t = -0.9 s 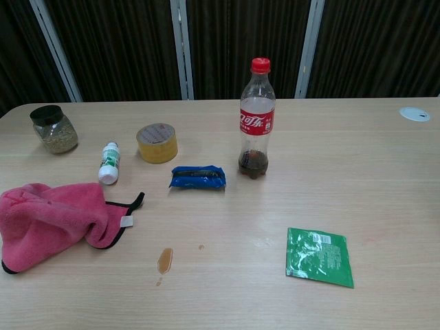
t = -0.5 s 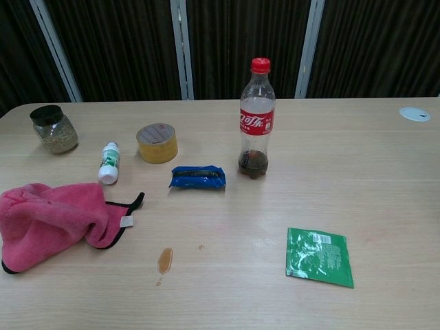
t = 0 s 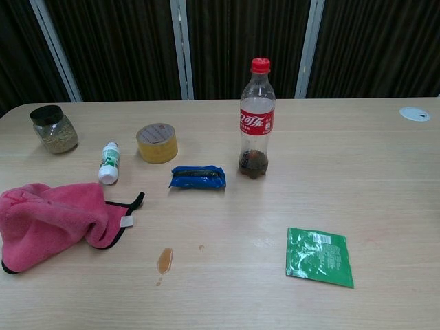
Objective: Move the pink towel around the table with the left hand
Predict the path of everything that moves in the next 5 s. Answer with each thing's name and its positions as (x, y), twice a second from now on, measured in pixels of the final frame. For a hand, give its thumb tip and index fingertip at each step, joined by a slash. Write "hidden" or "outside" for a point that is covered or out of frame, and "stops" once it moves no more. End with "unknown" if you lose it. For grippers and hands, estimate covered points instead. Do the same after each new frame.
pink towel: (60, 220) (60, 220) (61, 220) (63, 220) (101, 201) (159, 218) (176, 238) (156, 236) (110, 227) (146, 235) (188, 242)
left robot hand: outside outside (13, 224)/(46, 175) (38, 214)/(47, 194) (79, 187)/(87, 169) (136, 202)/(146, 183) (158, 244)/(164, 226) (119, 246)/(124, 230) (66, 224)/(75, 208) (133, 238)/(139, 221) (187, 244)/(191, 226)

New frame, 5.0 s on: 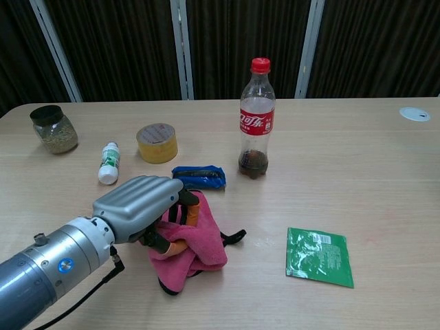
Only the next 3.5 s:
pink towel: (188, 242) (153, 228) (38, 155) (34, 172) (26, 199) (21, 218) (24, 226) (26, 231)
left robot hand: (187, 244)/(191, 226) (102, 217)/(111, 201) (5, 128)/(16, 113) (0, 136)/(0, 120) outside outside outside (0, 141)/(20, 85)

